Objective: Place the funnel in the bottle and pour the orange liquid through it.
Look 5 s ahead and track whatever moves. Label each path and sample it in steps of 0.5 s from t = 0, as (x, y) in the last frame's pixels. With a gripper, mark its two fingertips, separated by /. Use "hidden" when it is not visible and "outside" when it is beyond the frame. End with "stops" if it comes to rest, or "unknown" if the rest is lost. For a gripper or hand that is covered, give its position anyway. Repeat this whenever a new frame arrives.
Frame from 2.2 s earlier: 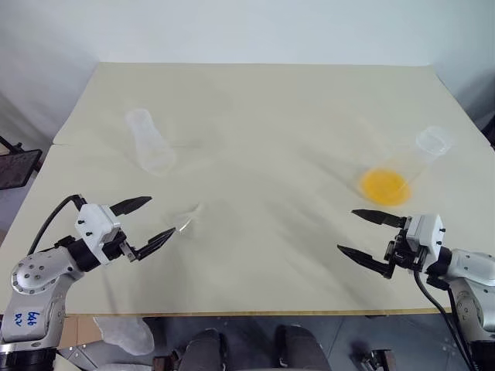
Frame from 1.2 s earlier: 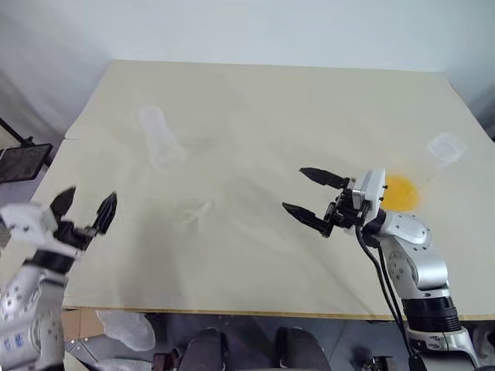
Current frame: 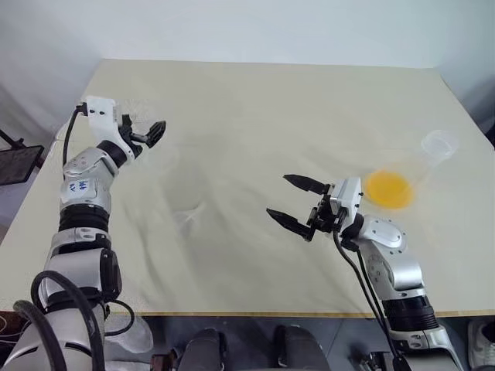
frosted plastic flask: (151, 141) (214, 147) (281, 163) (287, 188) (286, 182) stops
clear funnel: (189, 218) (191, 215) (193, 212) hidden hidden (211, 218) (212, 219) (213, 220) (218, 219) (211, 216) (199, 205)
left gripper: (128, 115)/(165, 121) (210, 121)/(233, 135) (294, 136)/(304, 161) (299, 162)/(312, 192) (294, 153)/(306, 185) (259, 163)/(271, 193) (187, 206)/(209, 232) (114, 250)/(146, 271) (181, 217)/(209, 239) (201, 205)/(219, 218) (197, 197)/(203, 201)
right gripper: (283, 176)/(266, 209) (312, 181)/(291, 213) (348, 190)/(321, 221) (369, 201)/(337, 228) (367, 200)/(335, 226) (352, 197)/(325, 227) (323, 199)/(308, 234) (295, 201)/(291, 241) (299, 203)/(292, 243) (301, 205)/(291, 243) (314, 205)/(300, 241)

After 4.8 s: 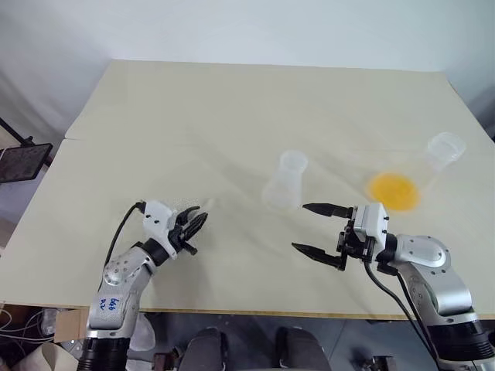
clear funnel: (204, 215) (190, 191) (241, 152) (269, 144) (283, 152) (289, 153) stops
large clear bottle: (415, 173) (417, 174) (411, 172) (414, 172) (415, 172) (412, 172) (408, 170) (404, 168) (404, 168) (408, 168) (393, 159)
left gripper: (200, 207)/(207, 213) (192, 182)/(196, 185) (244, 144)/(247, 148) (273, 138)/(276, 142) (288, 138)/(293, 148) (286, 129)/(295, 149) (258, 148)/(268, 175) (229, 168)/(241, 201) (222, 175)/(236, 210) (227, 175)/(243, 210) (225, 175)/(242, 211)
right gripper: (302, 206)/(292, 243) (332, 204)/(312, 237) (362, 206)/(332, 233) (353, 209)/(321, 234) (348, 210)/(315, 234) (365, 209)/(330, 231) (408, 211)/(369, 227) (451, 213)/(408, 223) (464, 189)/(421, 191) (447, 162)/(405, 160) (427, 140)/(383, 140)

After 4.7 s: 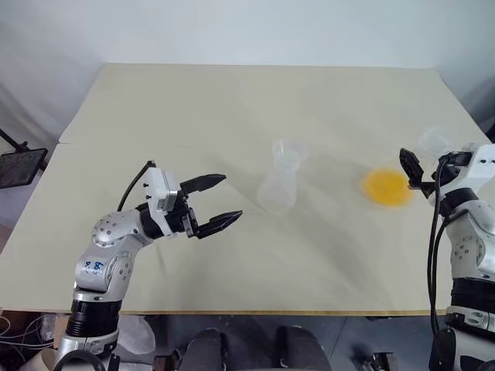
large clear bottle: (408, 169) (383, 152) (358, 136) (348, 121) (349, 109) (350, 98) (350, 93) (349, 90) stops
left gripper: (227, 176)/(243, 212) (225, 175)/(241, 210) (223, 174)/(240, 209) (223, 173)/(241, 207) (227, 172)/(245, 205) (230, 171)/(249, 204) (231, 169)/(251, 202) (229, 168)/(251, 200) stops
right gripper: (444, 154)/(401, 148) (415, 130)/(371, 134) (386, 107)/(341, 119) (356, 97)/(324, 108) (331, 114)/(319, 100) (311, 128)/(315, 93) (310, 129)/(310, 92) (309, 129)/(306, 92) stops

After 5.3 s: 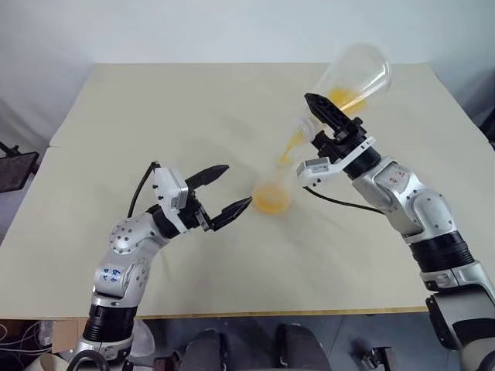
large clear bottle: (349, 87) (348, 87) (347, 87) (348, 85) (349, 81) (349, 80) (350, 77) (354, 86) (370, 124) (389, 142) (408, 160)
right gripper: (308, 130)/(305, 94) (308, 131)/(303, 96) (307, 132)/(302, 97) (308, 130)/(303, 95) (309, 128)/(303, 94) (309, 128)/(302, 94) (309, 126)/(302, 91) (327, 114)/(313, 91) (394, 82)/(350, 101) (417, 111)/(375, 118) (441, 141)/(400, 135)

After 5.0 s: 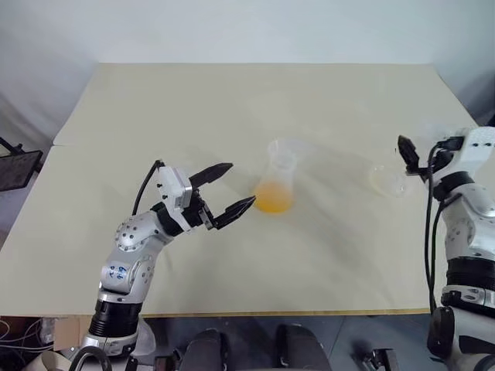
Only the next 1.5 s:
large clear bottle: (408, 160) (415, 161) (416, 163) (418, 165)
left gripper: (234, 165)/(256, 196) (228, 165)/(251, 197) (211, 175)/(231, 208) (186, 188)/(206, 221)
right gripper: (441, 141)/(400, 135) (468, 112)/(426, 115) (430, 107)/(395, 131) (359, 218)/(346, 255)

